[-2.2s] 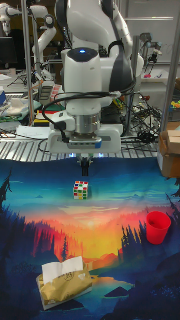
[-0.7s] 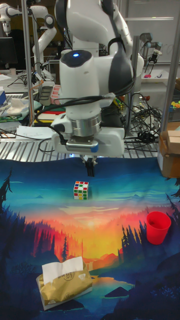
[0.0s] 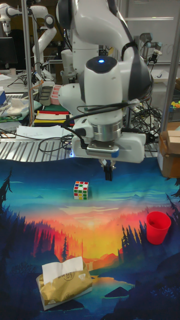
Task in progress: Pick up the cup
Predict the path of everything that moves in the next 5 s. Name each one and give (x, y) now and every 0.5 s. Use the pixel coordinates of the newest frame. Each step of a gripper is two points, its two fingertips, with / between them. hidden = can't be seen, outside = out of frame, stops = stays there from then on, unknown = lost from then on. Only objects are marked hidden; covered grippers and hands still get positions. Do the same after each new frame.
robot gripper: (107, 180)/(111, 180) (110, 183)/(113, 183) (113, 186)/(116, 186) (116, 188)/(119, 188) (115, 188)/(118, 188) (115, 188)/(118, 188) (115, 187)/(118, 188) (115, 187)/(118, 188) (116, 187)/(119, 188) (119, 189)/(122, 189) (128, 196)/(132, 197)

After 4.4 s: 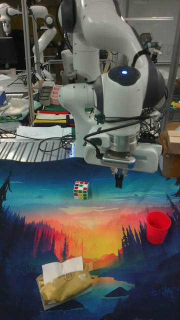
robot gripper: (117, 187)/(120, 188) (127, 195)/(130, 196) (136, 202)/(139, 203) (146, 210)/(149, 211) (147, 215)/(150, 216) (145, 215)/(152, 216) (143, 214)/(155, 216) (140, 214)/(158, 217) (137, 213)/(160, 217) (134, 213)/(163, 217) (134, 214)/(163, 219)

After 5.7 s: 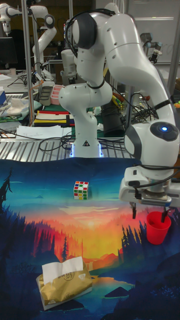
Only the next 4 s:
red plastic cup: (158, 227) (158, 227) (159, 227) (159, 227) (159, 225) (159, 222) (150, 219) (137, 215) (124, 211)
robot gripper: (134, 218)/(163, 222) (138, 219)/(159, 222) (142, 219)/(155, 221) (146, 220)/(151, 220) (147, 219)/(151, 220) (147, 216)/(150, 217) (139, 213)/(142, 213) (125, 209)/(129, 209) (112, 206)/(115, 206)

